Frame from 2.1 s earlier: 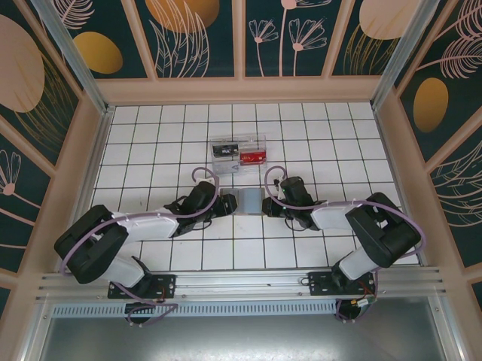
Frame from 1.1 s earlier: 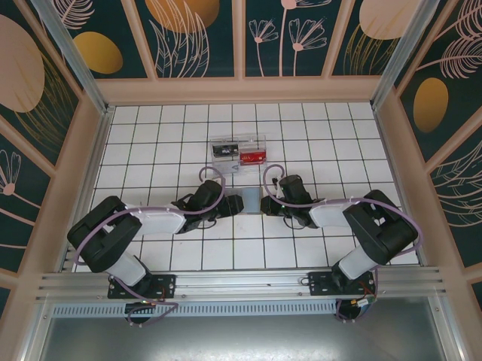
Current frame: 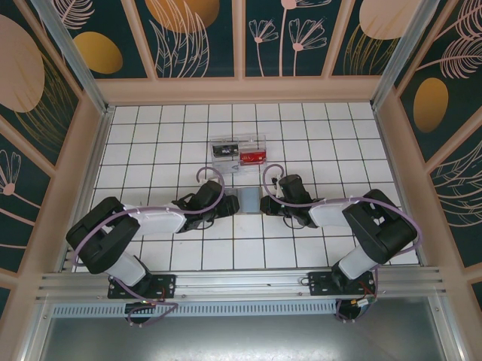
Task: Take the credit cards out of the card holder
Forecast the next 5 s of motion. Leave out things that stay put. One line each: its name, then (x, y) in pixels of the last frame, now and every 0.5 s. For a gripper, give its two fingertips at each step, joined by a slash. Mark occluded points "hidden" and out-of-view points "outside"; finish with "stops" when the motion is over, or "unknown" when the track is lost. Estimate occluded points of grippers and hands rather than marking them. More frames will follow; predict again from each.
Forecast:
robot's left gripper: (221, 206)/(236, 203) (229, 205)/(243, 202) (240, 197)/(253, 195) (244, 197)/(255, 196) (222, 202)/(225, 202) (220, 205)/(222, 205) stops
robot's right gripper: (261, 204)/(264, 204) (260, 204)/(263, 204) (260, 203)/(263, 204) (264, 201)/(268, 201) (251, 196)/(255, 197) (238, 197)/(241, 197) (236, 200)/(239, 201) stops

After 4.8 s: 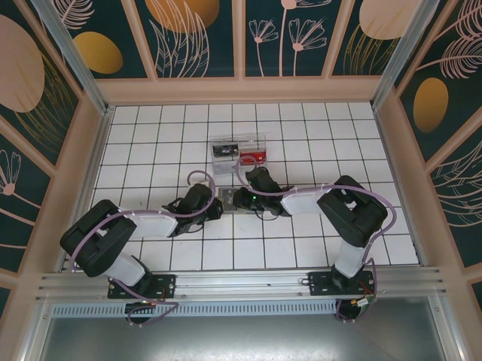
robot's right gripper: (235, 200)/(238, 201) (236, 200)/(240, 201) (237, 200)/(241, 201) (237, 201)/(239, 202) (240, 201)/(240, 201) (243, 198)/(244, 198) (240, 202)/(242, 203) (238, 203)/(241, 204) (239, 203)/(239, 203) (245, 202)/(245, 202) (244, 201)/(247, 202)

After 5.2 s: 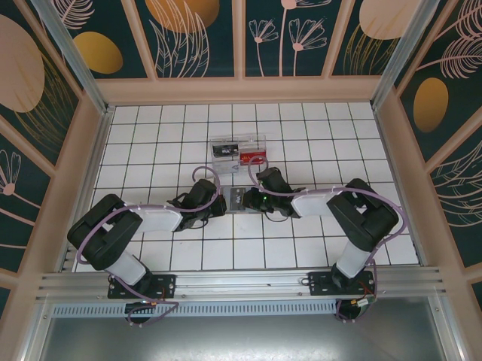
black credit card: (238, 199) (241, 199) (246, 197) (252, 183) (240, 157) hidden hidden hidden hidden hidden hidden
robot's left gripper: (223, 204)/(224, 204) (223, 204)/(224, 204) (223, 204)/(224, 204) (221, 198)/(225, 197) (193, 196)/(213, 191) (178, 201)/(197, 196) (175, 203)/(195, 196) (175, 203)/(194, 197) (175, 204)/(194, 198) (174, 204)/(194, 198) (180, 205)/(199, 200)
robot's right gripper: (244, 201)/(247, 202) (244, 200)/(244, 200) (254, 199)/(254, 199) (258, 185)/(259, 185) (243, 161)/(243, 161) (238, 153)/(238, 153) (233, 154)/(233, 154) (231, 153)/(231, 152) (230, 152)/(230, 151) (230, 144)/(232, 139) (235, 134)/(241, 129)

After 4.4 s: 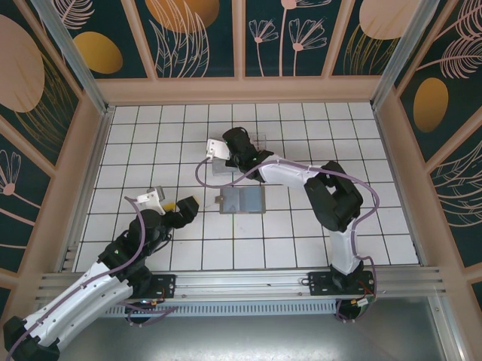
robot's left gripper: (174, 204)/(194, 198) (177, 205)/(197, 200) (195, 207)/(209, 204) (213, 203)/(223, 200) (222, 205)/(230, 204) (223, 207)/(231, 205) (222, 204)/(230, 203) (222, 205)/(229, 203) (222, 206)/(229, 205) (227, 206)/(235, 204) (223, 203)/(235, 201)
robot's right gripper: (230, 146)/(231, 141) (232, 136)/(236, 131) (255, 167)/(260, 165) (269, 198)/(274, 198) (268, 201)/(272, 202) (264, 201)/(268, 202) (263, 201)/(267, 201) (263, 200)/(266, 201) stops

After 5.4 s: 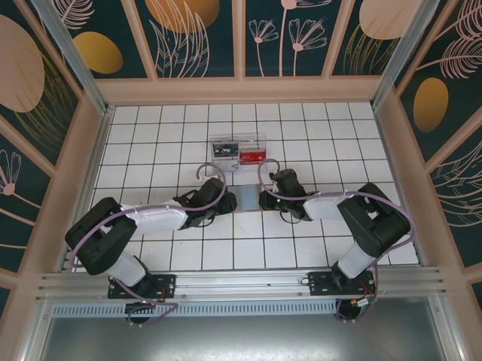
robot's left gripper: (219, 202)/(232, 200) (221, 201)/(234, 198) (227, 200)/(239, 197) (224, 199)/(236, 197) (219, 199)/(231, 196) (219, 202)/(231, 200) (225, 203)/(237, 201) (232, 201)/(243, 199) (245, 194)/(256, 192) (231, 194)/(243, 192) (220, 204)/(232, 201)

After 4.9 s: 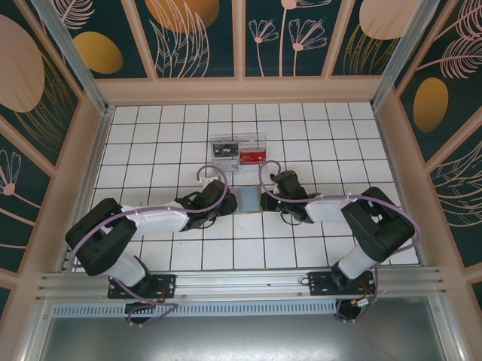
robot's left gripper: (220, 203)/(232, 201) (220, 205)/(233, 203) (220, 205)/(232, 202) (225, 203)/(237, 201) (226, 204)/(244, 201) (223, 202)/(246, 198) (221, 198)/(243, 194) (221, 198)/(228, 198) (217, 201)/(223, 200) (223, 197)/(224, 197) (222, 202)/(223, 202)
robot's right gripper: (262, 199)/(263, 199) (262, 199)/(263, 199) (262, 199)/(263, 199) (262, 199)/(263, 200) (262, 199)/(263, 200) (262, 199)/(264, 200) (262, 199)/(264, 200) (263, 190)/(267, 191) (244, 194)/(247, 194) (239, 196)/(242, 197) (238, 199)/(240, 199)

